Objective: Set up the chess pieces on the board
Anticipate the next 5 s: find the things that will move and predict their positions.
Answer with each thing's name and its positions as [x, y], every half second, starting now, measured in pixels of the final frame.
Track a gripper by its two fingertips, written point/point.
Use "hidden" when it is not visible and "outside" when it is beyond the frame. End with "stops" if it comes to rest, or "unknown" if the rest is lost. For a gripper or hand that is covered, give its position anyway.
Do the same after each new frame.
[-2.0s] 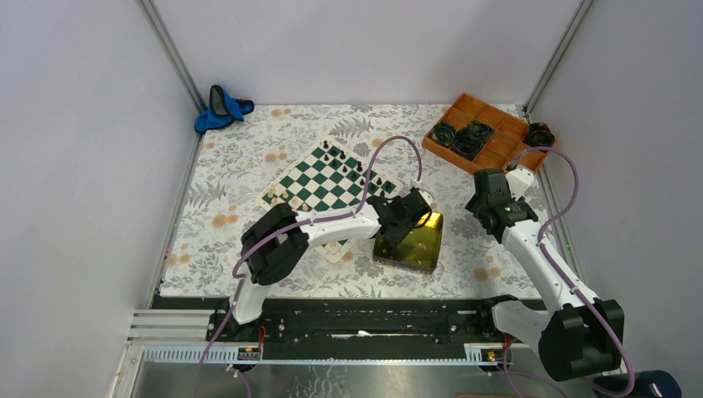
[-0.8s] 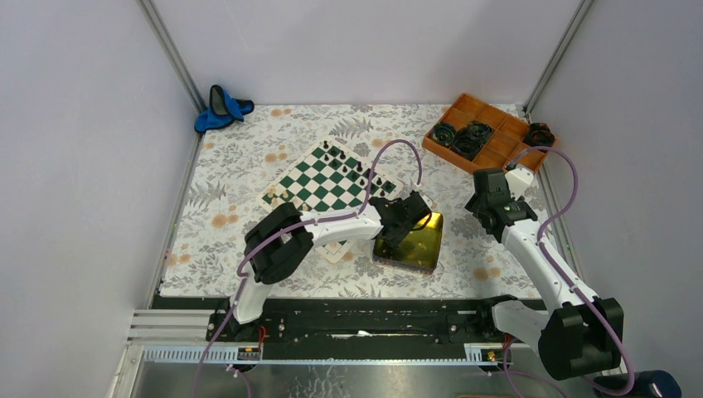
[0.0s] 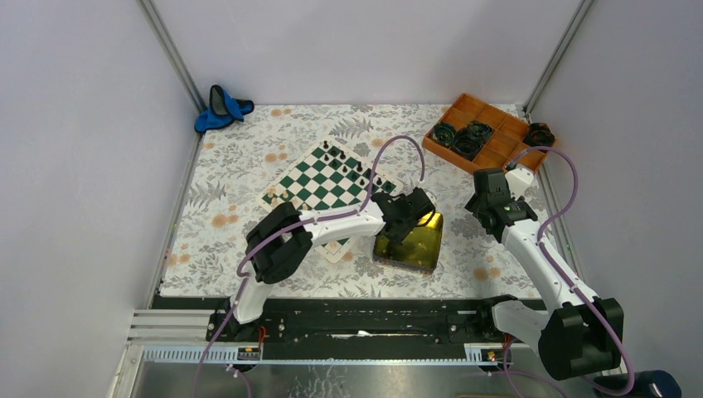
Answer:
left gripper: [392, 242]/[397, 244] [367, 200]/[366, 201] [341, 162]/[335, 162] [326, 155]/[320, 155] [319, 153]/[314, 155] [315, 151]/[311, 153] [319, 151]/[314, 155] [320, 152]/[315, 155] [320, 153]/[314, 156] [322, 149]/[310, 154] [324, 139]/[303, 145]

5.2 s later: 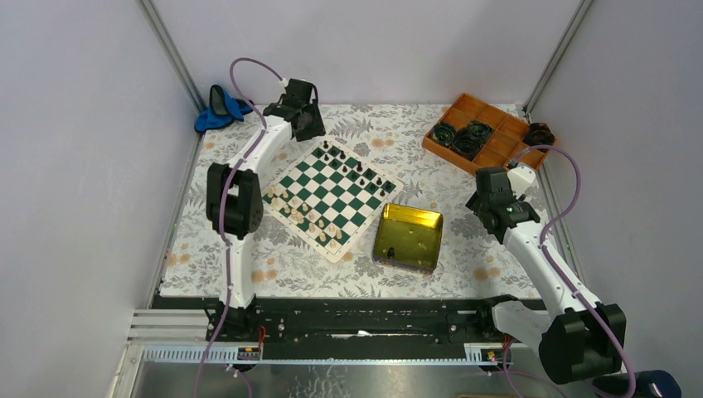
left gripper: [324, 134]/[301, 141] [345, 158]/[323, 160] [375, 207]/[355, 202] [390, 238]/[373, 228] [393, 253]/[379, 242] [392, 259]/[380, 249] [391, 260]/[382, 252] [391, 256]/[387, 253] [398, 245]/[394, 242] [390, 218]/[385, 215] [357, 167]/[353, 166]

